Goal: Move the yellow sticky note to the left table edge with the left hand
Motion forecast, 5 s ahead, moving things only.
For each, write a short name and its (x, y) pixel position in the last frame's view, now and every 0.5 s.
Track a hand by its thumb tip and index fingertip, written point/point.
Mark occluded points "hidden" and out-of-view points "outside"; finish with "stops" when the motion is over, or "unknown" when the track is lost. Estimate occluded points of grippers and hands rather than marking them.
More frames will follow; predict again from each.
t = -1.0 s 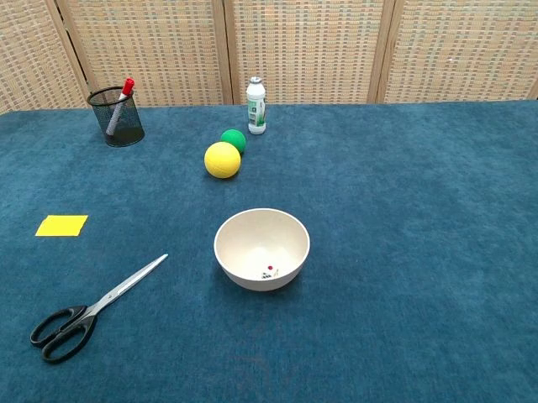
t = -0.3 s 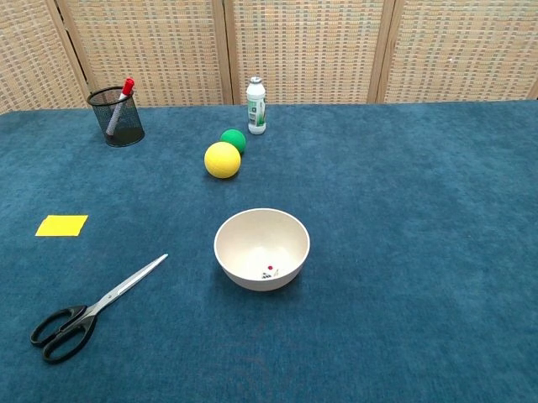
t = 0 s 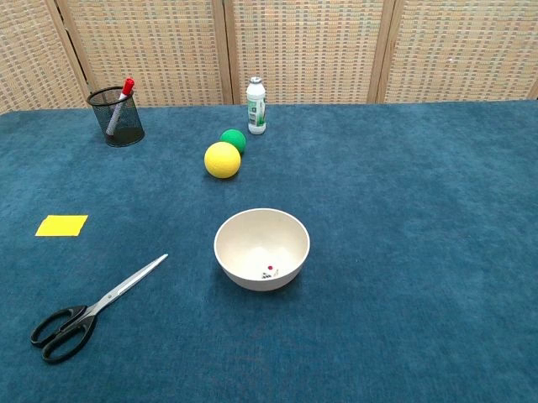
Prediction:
left robot hand: outside (16, 202)/(53, 181) (60, 220)/(90, 202) (61, 225)/(89, 211) (55, 229)/(85, 215) (46, 219)/(76, 206) (57, 212)/(75, 204) (70, 214)/(81, 210) (78, 215)/(87, 209) (81, 218)/(90, 211) (78, 219)/(86, 214)

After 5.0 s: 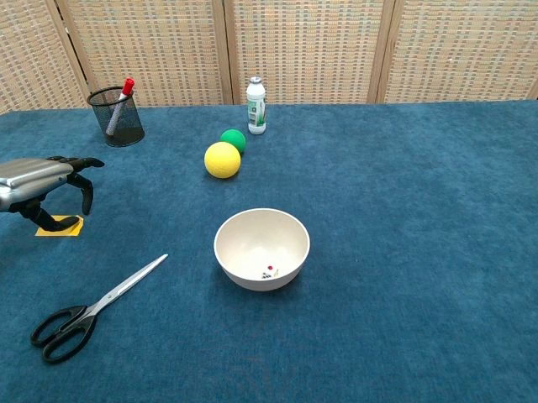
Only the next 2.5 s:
yellow sticky note: (61, 225) (61, 225) (61, 225) (42, 219) (4, 216) (8, 229)
left robot hand: (78, 219)/(86, 214) (77, 219)/(79, 217) (77, 218)/(78, 216) (60, 208)/(62, 206) outside outside

